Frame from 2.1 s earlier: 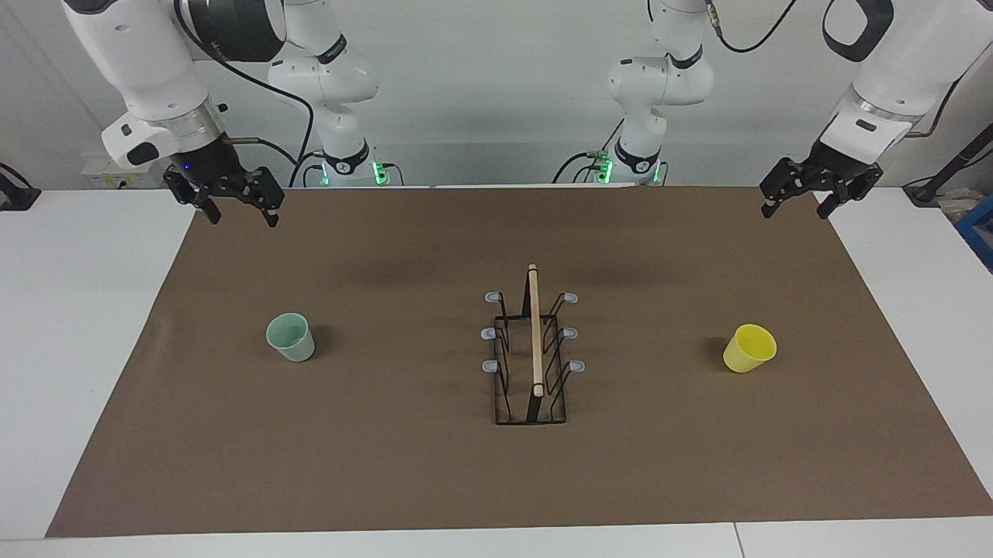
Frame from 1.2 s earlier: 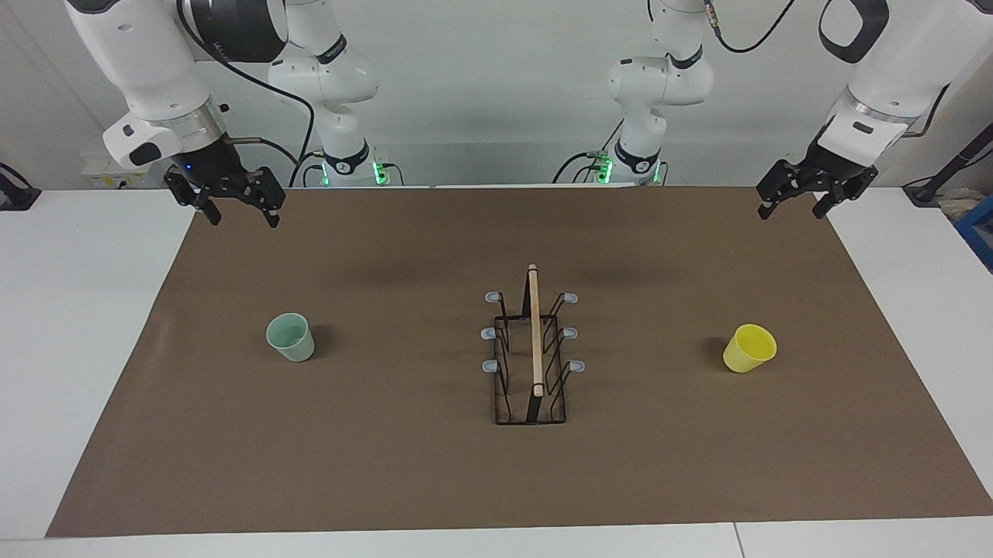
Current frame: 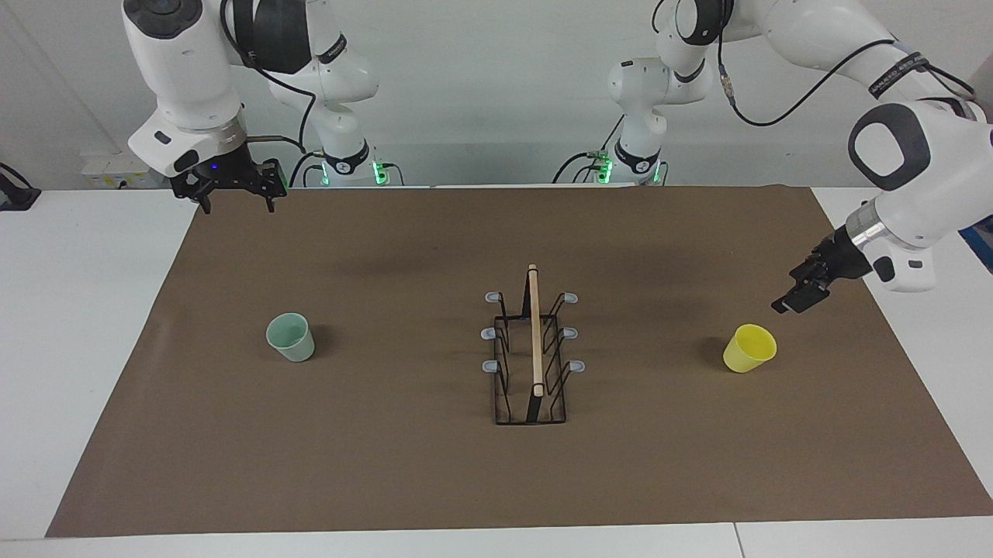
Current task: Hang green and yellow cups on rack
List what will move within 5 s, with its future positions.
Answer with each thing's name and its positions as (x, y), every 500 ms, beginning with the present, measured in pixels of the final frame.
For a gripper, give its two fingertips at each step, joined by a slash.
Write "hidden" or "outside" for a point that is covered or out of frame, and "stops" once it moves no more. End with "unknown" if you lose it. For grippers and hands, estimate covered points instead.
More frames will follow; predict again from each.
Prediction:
yellow cup: (749, 347) (749, 347) (749, 347) (749, 347) (749, 347) (749, 347) (746, 345) (750, 347) (768, 349) (769, 332) (740, 311)
robot's left gripper: (779, 309)/(795, 279) (797, 364)/(799, 326) (800, 385)/(788, 346) (793, 382)/(774, 342) (781, 372)/(758, 334) (764, 366)/(735, 331) (755, 364)/(720, 334) (749, 371)/(721, 350) (781, 377)/(749, 357) (781, 361)/(751, 340) (757, 338)/(736, 318)
robot's right gripper: (210, 209)/(269, 208) (193, 221)/(247, 203) (229, 265)/(267, 238) (263, 307)/(290, 276) (294, 331)/(310, 297) (304, 342)/(318, 309) (312, 350)/(322, 316) (306, 353)/(314, 320) (304, 355)/(311, 322) (298, 360)/(301, 326) (290, 363)/(291, 330)

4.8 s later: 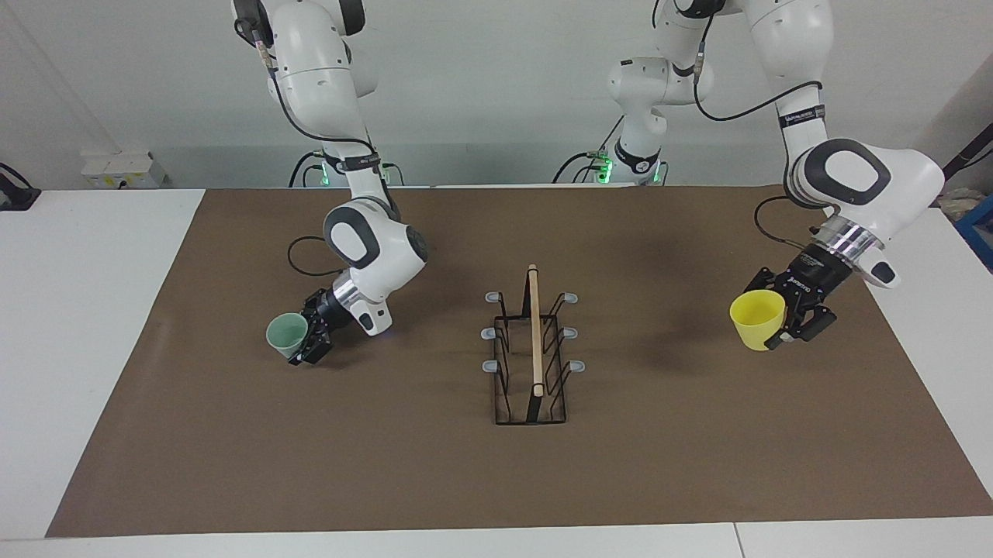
green cup: (290, 336) (284, 335) (281, 334) (276, 323) (305, 312) (353, 304) (376, 287) (373, 261) (362, 239) (321, 222) (376, 247)
yellow cup: (759, 319) (720, 302) (680, 299) (642, 294) (614, 288) (599, 284) (596, 286) (593, 291) (580, 291) (560, 309) (564, 311)
robot's left gripper: (771, 348)/(744, 326) (734, 329)/(722, 309) (682, 322)/(681, 301) (644, 315)/(654, 296) (618, 307)/(635, 290) (598, 299)/(616, 283) (600, 305)/(619, 289) (596, 308)/(615, 292) (581, 309)/(602, 294) (568, 306)/(594, 287) (556, 295)/(587, 276)
robot's right gripper: (292, 362)/(294, 329) (285, 360)/(286, 336) (284, 359)/(285, 335) (268, 347)/(277, 324) (296, 331)/(320, 310) (338, 326)/(364, 305) (359, 314)/(383, 287) (387, 288)/(409, 255) (370, 268)/(388, 231) (326, 246)/(346, 207) (363, 270)/(385, 233)

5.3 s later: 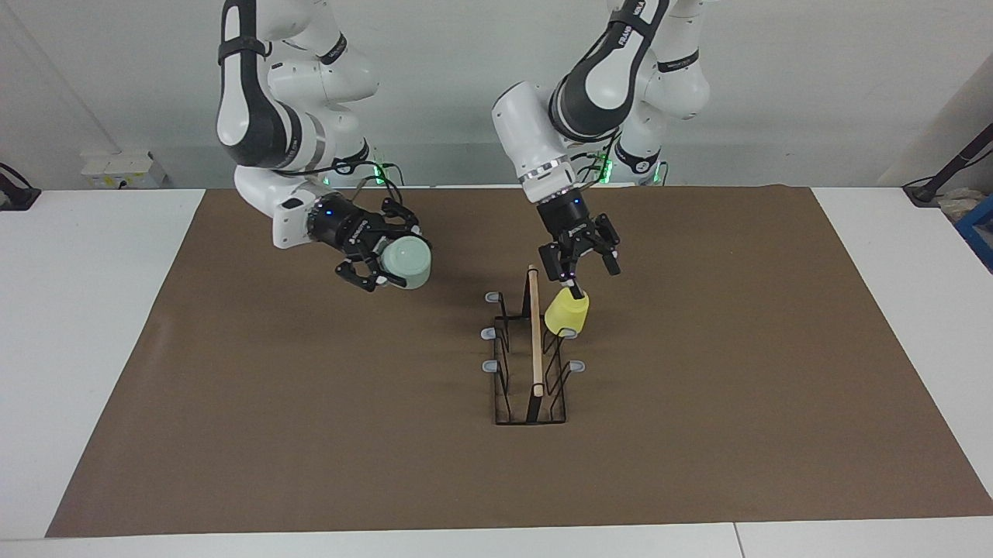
green cup: (403, 260) (453, 279) (492, 282) (496, 295) (504, 295) (504, 296) (498, 302) stops
robot's left gripper: (586, 299)/(618, 277) (651, 322)/(688, 298) (720, 331)/(762, 309) (769, 312)/(813, 298) (808, 265)/(856, 260) (800, 221)/(850, 222) (794, 219)/(844, 221) (791, 219)/(842, 220) (776, 214)/(827, 217) (770, 209)/(822, 212) (769, 210)/(820, 211)
robot's right gripper: (411, 283)/(434, 249) (455, 300)/(478, 269) (494, 304)/(515, 275) (497, 317)/(516, 289) (507, 314)/(526, 287) (506, 315)/(525, 288) (497, 320)/(525, 285) (494, 302)/(526, 269) (474, 310)/(509, 278) (440, 327)/(473, 296) (389, 340)/(413, 304)

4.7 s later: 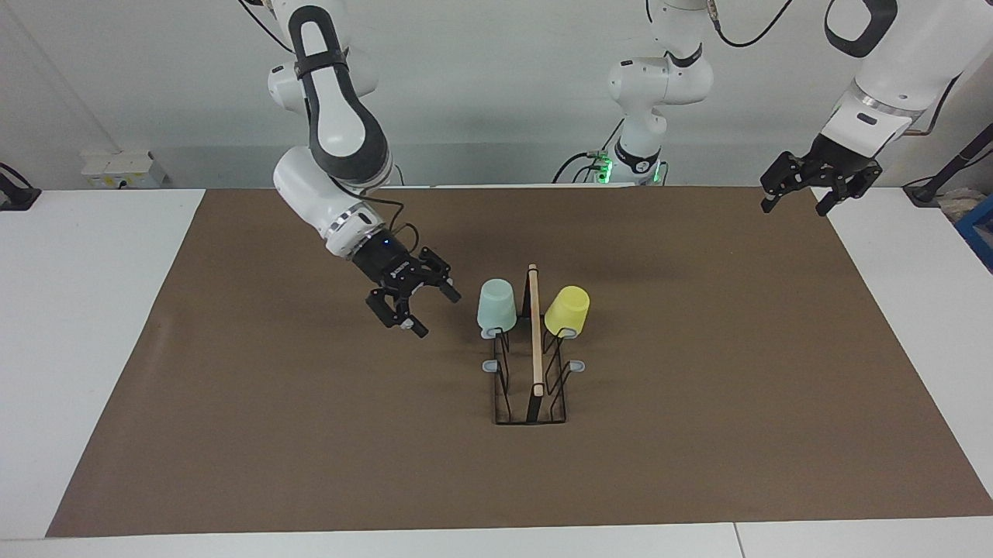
robot's right gripper: (427, 334)/(456, 302) (373, 338)/(396, 298) (357, 324)/(376, 282) (312, 306)/(339, 267) (282, 285)/(324, 254) (248, 256)/(297, 240) (248, 251)/(296, 241) (239, 248)/(289, 242) (234, 248)/(284, 242) (229, 246)/(279, 240) (231, 236)/(281, 231)

